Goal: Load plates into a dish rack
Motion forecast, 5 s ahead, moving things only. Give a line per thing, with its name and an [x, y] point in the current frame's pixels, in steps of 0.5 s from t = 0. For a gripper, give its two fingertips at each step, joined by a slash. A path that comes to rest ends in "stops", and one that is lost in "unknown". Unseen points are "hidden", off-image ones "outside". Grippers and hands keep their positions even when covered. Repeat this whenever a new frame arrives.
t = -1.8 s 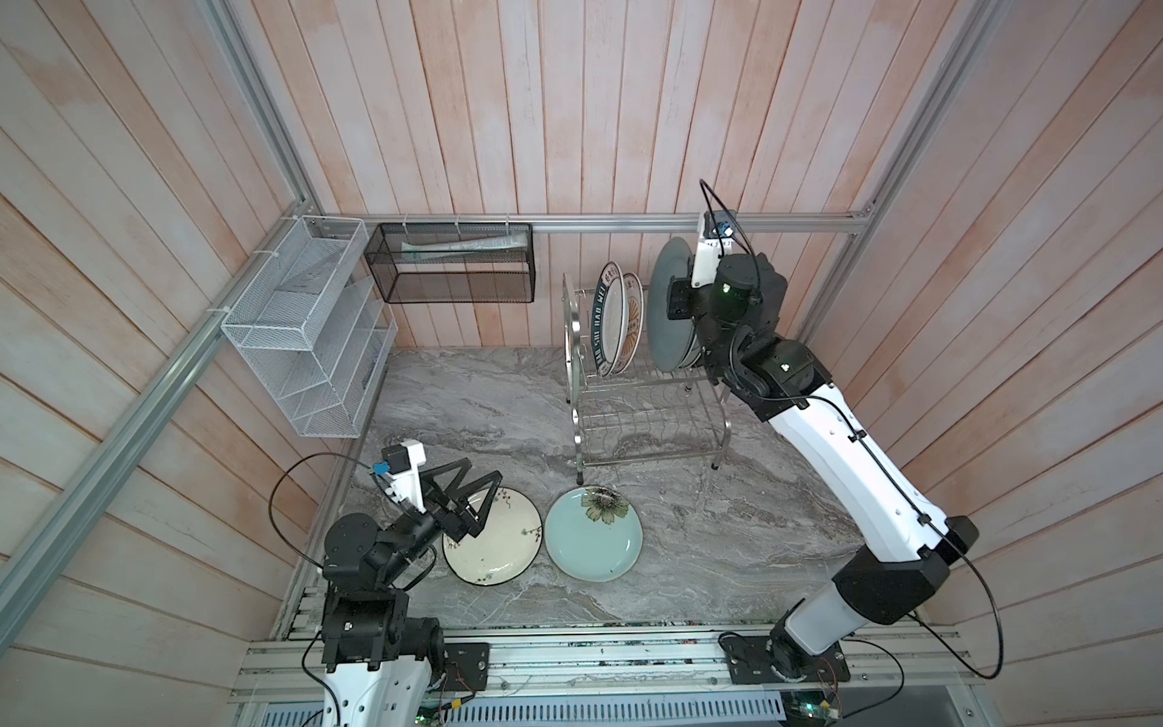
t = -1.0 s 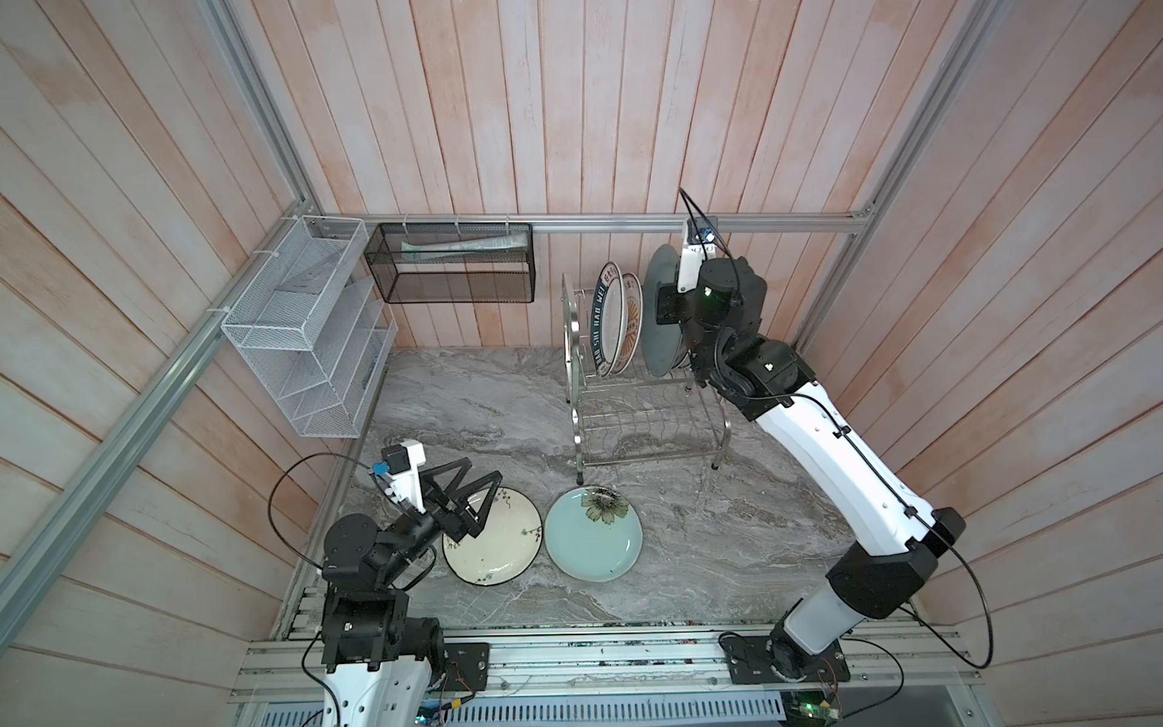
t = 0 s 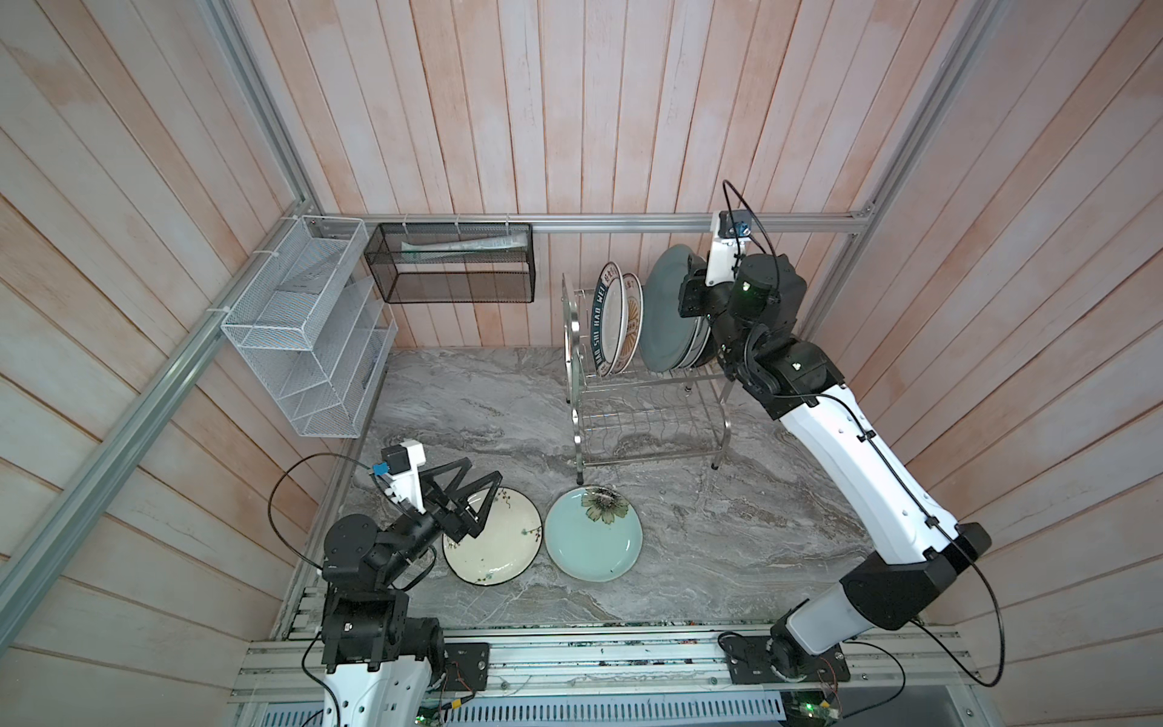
cream floral plate: [492, 536] [492, 536] [492, 536] [492, 536] [492, 536] [496, 530] [502, 514] [505, 506] [505, 499] [497, 486] [512, 474]
robot's left gripper: [470, 461]/[500, 474] [467, 468]/[495, 464] [440, 535]/[465, 497] [456, 561]/[477, 521] [439, 564]/[459, 521] [452, 565]/[470, 528] [476, 546]/[488, 520] [479, 542]/[483, 531] [481, 531]/[481, 529] [470, 517]/[470, 516] [481, 508]/[482, 507]
robot's right gripper: [688, 256]/[706, 255] [686, 258]/[734, 256] [660, 379]/[706, 370] [642, 444]/[680, 432] [638, 457]/[672, 445] [632, 469]/[663, 456] [633, 468]/[663, 456] [633, 470]/[662, 459] [630, 479]/[657, 468] [623, 480]/[650, 472] [584, 479]/[607, 478]

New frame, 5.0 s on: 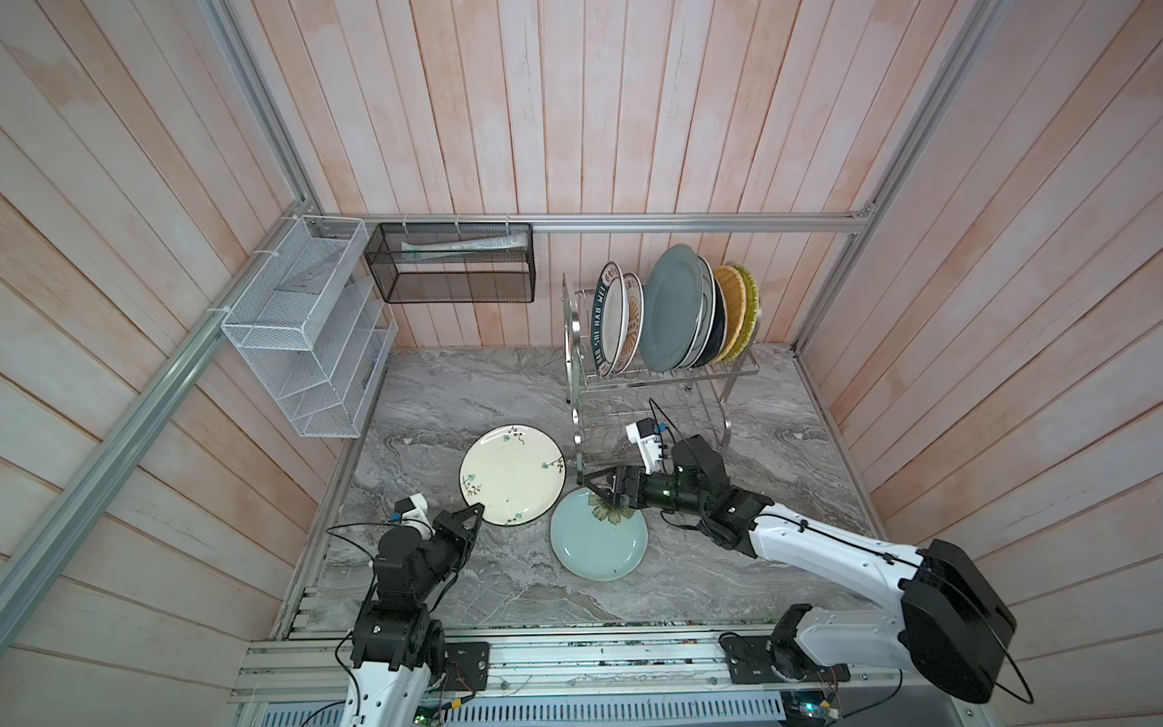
cream floral plate: [512, 474] [516, 466] [518, 461] [544, 459] [600, 454] [632, 325] [727, 182] [700, 231] [667, 267] [655, 293] [647, 303]
robot's left gripper: [481, 508]/[482, 507] [484, 500]/[485, 499] [483, 497]/[484, 496] [477, 493]/[482, 476] [459, 475]/[478, 468] [462, 468]/[491, 468] [471, 467]/[503, 473] stops
robot's right gripper: [584, 479]/[607, 478] [557, 472]/[572, 476] [554, 462]/[555, 463] [581, 461]/[583, 462] [644, 457]/[646, 457] [688, 338]/[691, 337] [769, 204]/[775, 204] [732, 232]/[737, 232] [696, 264]/[701, 264] [677, 288]/[682, 287] [670, 294]/[674, 294]

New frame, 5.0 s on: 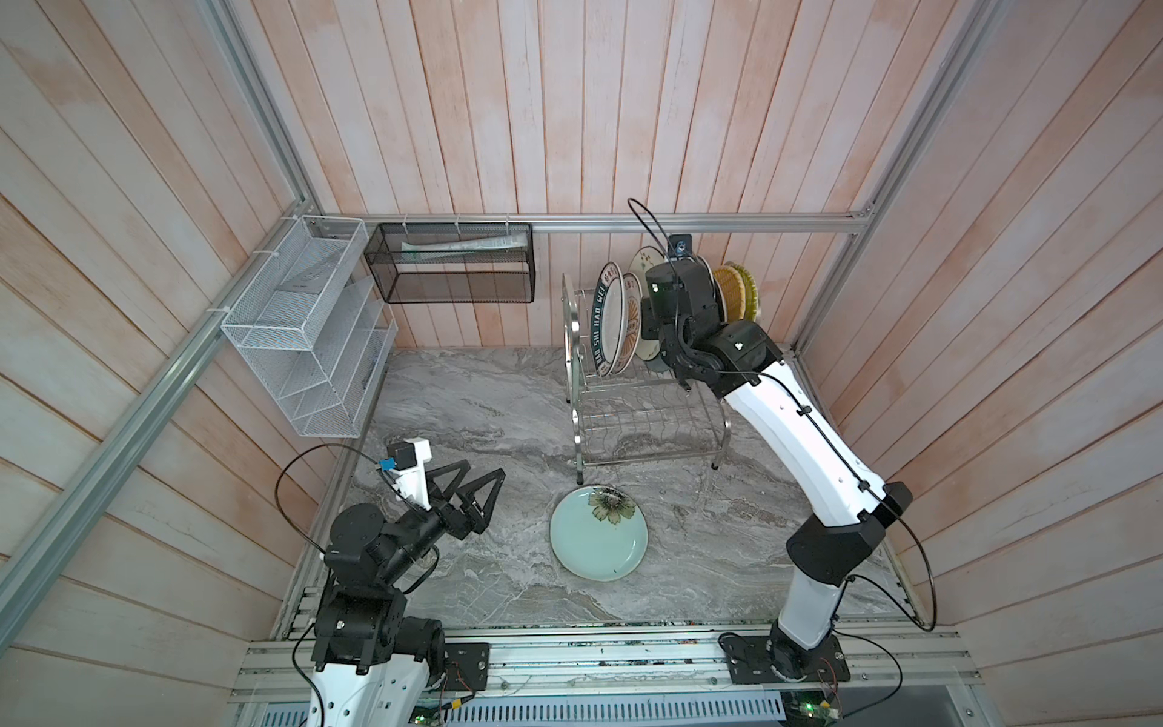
mint plate with flower: [598, 533] [598, 533] [598, 533] [598, 533] [598, 533] [598, 533] [601, 533] [603, 531] [598, 517] [598, 501] [600, 497]
robot's left gripper: [470, 463]/[503, 473] [470, 463]/[504, 473] [471, 463]/[504, 474] [483, 466]/[513, 470] [532, 526]/[561, 518] [547, 543]/[570, 535] [563, 539]/[574, 534] [563, 545]/[564, 544] [553, 524]/[554, 523] [556, 515]/[557, 514] [557, 511]/[558, 511]
robot's right gripper: [669, 296]/[673, 295] [666, 303]/[670, 303] [661, 298]/[675, 298] [656, 302]/[698, 304] [692, 376]/[741, 367] [650, 491]/[685, 475] [650, 498]/[676, 488] [653, 497]/[679, 488] [658, 485]/[683, 484] [641, 490]/[658, 490] [640, 490]/[641, 491]

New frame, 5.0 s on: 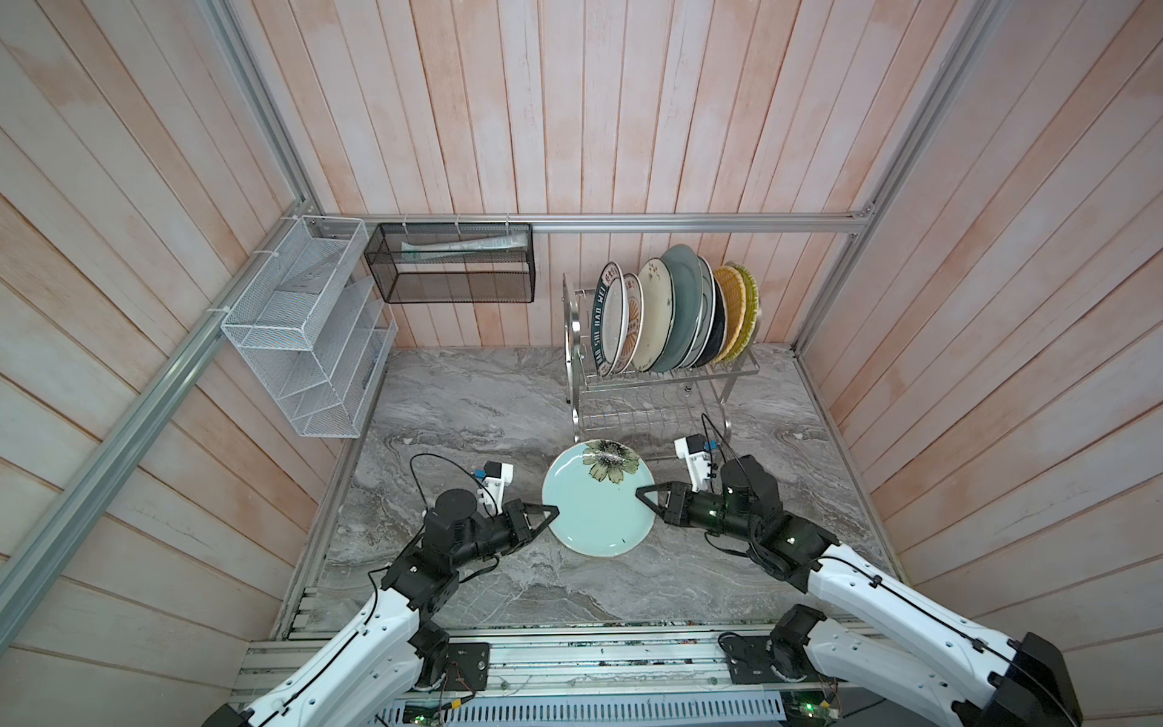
mint plate with flower: [598, 498] [622, 483] [643, 322] [669, 240] [667, 224] [656, 240] [650, 259] [641, 295] [637, 308] stops
robot's left gripper: [556, 511]/[557, 510] [544, 492]/[561, 488] [512, 484]/[539, 488] [512, 481]/[546, 492] stops
robot's right gripper: [638, 491]/[641, 492] [663, 476]/[665, 476] [698, 327]/[701, 327] [710, 246]/[716, 246] [699, 218]/[706, 218] [689, 223]/[696, 223] [681, 241]/[686, 241] [665, 270]/[670, 270] [652, 289]/[657, 289] stops

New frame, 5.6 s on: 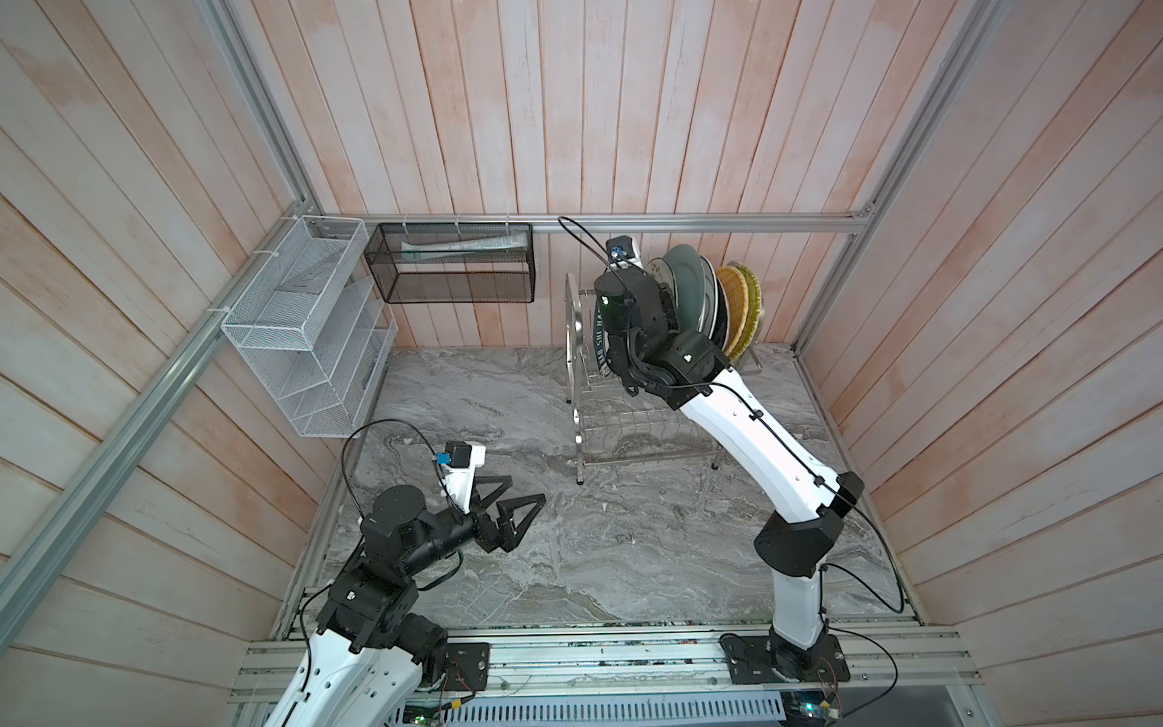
robot's left gripper: [513, 480]/[544, 499] [513, 479]/[544, 498] [513, 480]/[544, 498] [513, 479]/[544, 498] [513, 479]/[544, 498] [513, 479]/[544, 497] [508, 464]/[543, 465] [428, 469]/[471, 447] [394, 490]/[439, 469] [398, 450]/[445, 436] [411, 463]/[456, 452]
robot's right gripper: [645, 286]/[650, 285] [643, 283]/[648, 282] [653, 289]/[658, 288] [655, 290]/[660, 289] [656, 297]/[661, 296] [658, 286]/[680, 283] [758, 290]/[835, 297] [824, 411]/[872, 440] [760, 462]/[805, 476] [752, 439]/[798, 448] [749, 439]/[795, 447]

